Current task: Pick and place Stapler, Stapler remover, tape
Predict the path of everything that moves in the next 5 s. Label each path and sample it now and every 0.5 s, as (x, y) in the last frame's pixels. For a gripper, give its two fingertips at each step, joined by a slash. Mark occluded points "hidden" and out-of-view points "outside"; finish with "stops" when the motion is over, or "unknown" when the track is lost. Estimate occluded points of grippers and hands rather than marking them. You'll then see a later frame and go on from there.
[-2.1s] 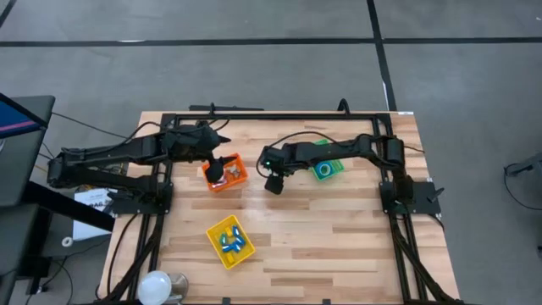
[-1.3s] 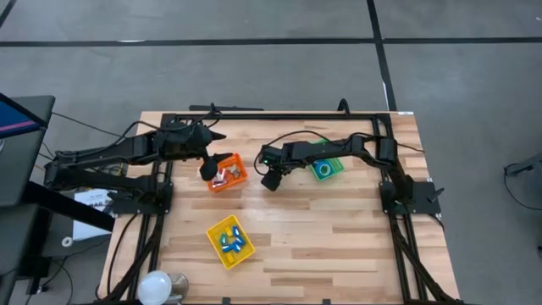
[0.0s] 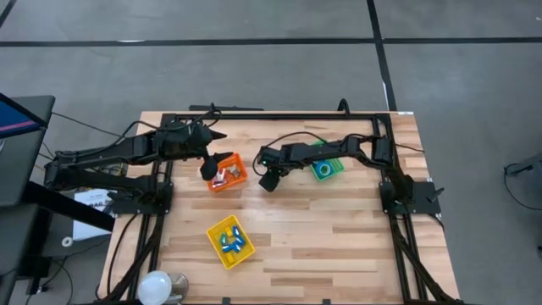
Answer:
green mini stapler: hidden hidden hidden hidden (307, 140) (316, 143) (312, 148) (306, 151) (303, 151) (300, 152) (298, 155)
robot's right gripper: (270, 178)/(275, 171) (274, 176)/(275, 174) (270, 168)/(271, 165) (275, 153)/(276, 150) (301, 145)/(303, 142) (318, 148)/(319, 145) (308, 154)/(309, 151) (305, 155)/(306, 152) (304, 155)/(304, 152) (299, 156)/(299, 153) (297, 159)/(297, 156)

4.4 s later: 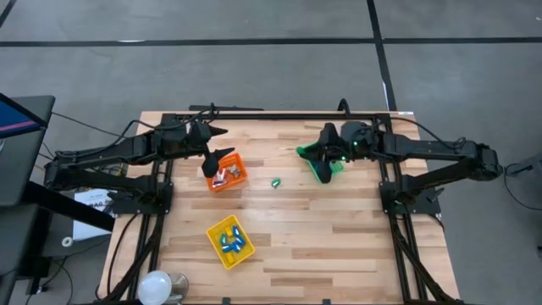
green mini stapler: (301, 151) (299, 155) (296, 158) (296, 158) (285, 157) (271, 168) (266, 170) (266, 170) (263, 178) (248, 183) (245, 166)
robot's right gripper: (300, 155)/(301, 152) (297, 158)/(297, 155) (296, 163)/(296, 160) (296, 164)/(297, 160) (285, 162)/(286, 159) (269, 173)/(269, 170) (266, 175)/(266, 172) (266, 175)/(266, 172) (263, 182)/(264, 179) (249, 192)/(249, 189) (247, 171)/(247, 168)

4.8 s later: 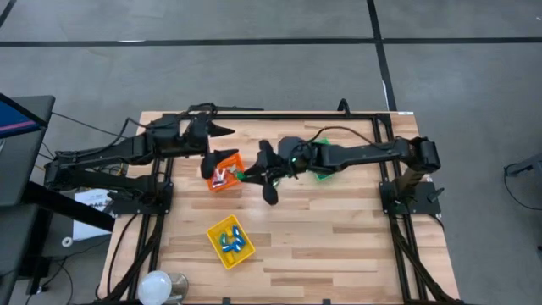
green mini stapler: (240, 175) (254, 153) (255, 152) (256, 158) (254, 160) (254, 160) (254, 160) (255, 160) (254, 159) (253, 158) (244, 180)
robot's left gripper: (235, 132)/(238, 150) (238, 141)/(236, 159) (251, 151)/(249, 169) (251, 145)/(251, 163) (254, 151)/(253, 169) (254, 155)/(253, 167) (254, 157)/(253, 164) (254, 159)/(253, 163) (254, 159)/(253, 163) (251, 158)/(251, 162) (246, 182)/(245, 186)
robot's right gripper: (241, 181)/(241, 178) (254, 157)/(254, 154) (255, 157)/(255, 154) (256, 162)/(256, 159) (255, 163)/(255, 160) (255, 163)/(255, 160) (255, 163)/(255, 160) (255, 164)/(255, 160) (254, 165)/(255, 158) (263, 162)/(265, 148) (276, 150)/(277, 139)

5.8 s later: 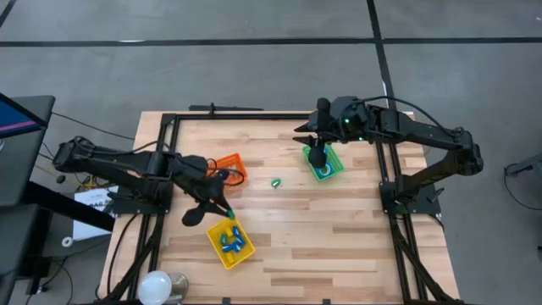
green mini stapler: (230, 214) (223, 235) (221, 236) stops
robot's left gripper: (230, 213)/(229, 216) (221, 234)/(219, 236) (219, 234)/(217, 237) (220, 232)/(217, 238) (223, 229)/(216, 240) (228, 218)/(221, 231) (231, 172)/(229, 186) (229, 156)/(230, 169) (228, 150)/(230, 163) (226, 144)/(230, 157) (226, 144)/(230, 157)
robot's right gripper: (293, 139)/(294, 132) (293, 136)/(294, 129) (293, 136)/(295, 129) (293, 136)/(295, 129) (293, 136)/(295, 129) (294, 136)/(295, 129) (296, 143)/(298, 134) (289, 167)/(288, 153) (285, 184)/(280, 171) (281, 191)/(275, 180) (279, 186)/(275, 179)

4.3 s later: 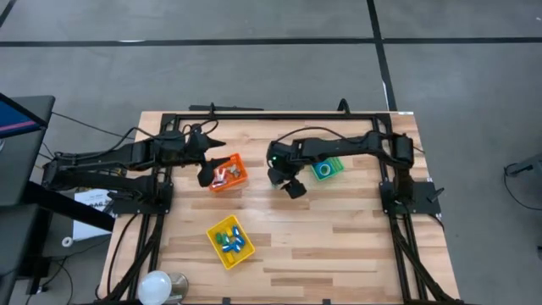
green mini stapler: (276, 182) hidden (276, 182) (276, 184) (276, 184) (276, 183) hidden hidden (264, 139) (263, 137) (261, 148)
robot's left gripper: (226, 144)/(230, 158) (226, 144)/(230, 157) (226, 143)/(230, 157) (226, 143)/(230, 157) (226, 143)/(231, 157) (227, 143)/(231, 156) (227, 141)/(232, 155) (227, 139)/(231, 152) (230, 134)/(235, 148) (245, 140)/(248, 154) (253, 145)/(254, 160)
robot's right gripper: (281, 189)/(275, 177) (279, 190)/(274, 181) (280, 185)/(275, 177) (280, 187)/(275, 178) (280, 188)/(276, 179) (280, 185)/(279, 183) (277, 182)/(276, 179) (273, 163)/(272, 160) (267, 139)/(267, 136) (266, 140)/(267, 137) (265, 152)/(265, 148)

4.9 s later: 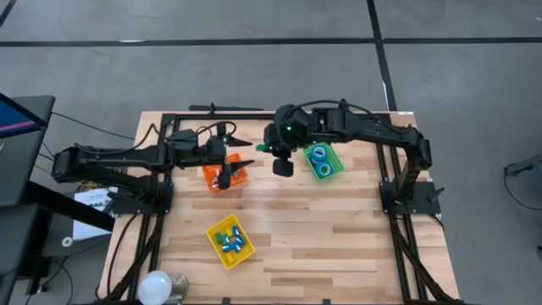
green mini stapler: (262, 147) (259, 150) (256, 152) stops
robot's right gripper: (265, 151)/(265, 148) (263, 151)/(264, 148) (262, 153)/(262, 150) (256, 156)/(256, 153) (258, 156)/(258, 153) (257, 155)/(257, 151) (257, 155)/(257, 152) (257, 155)/(257, 152) (257, 157)/(257, 152) (261, 153)/(261, 138) (274, 140)/(274, 131)

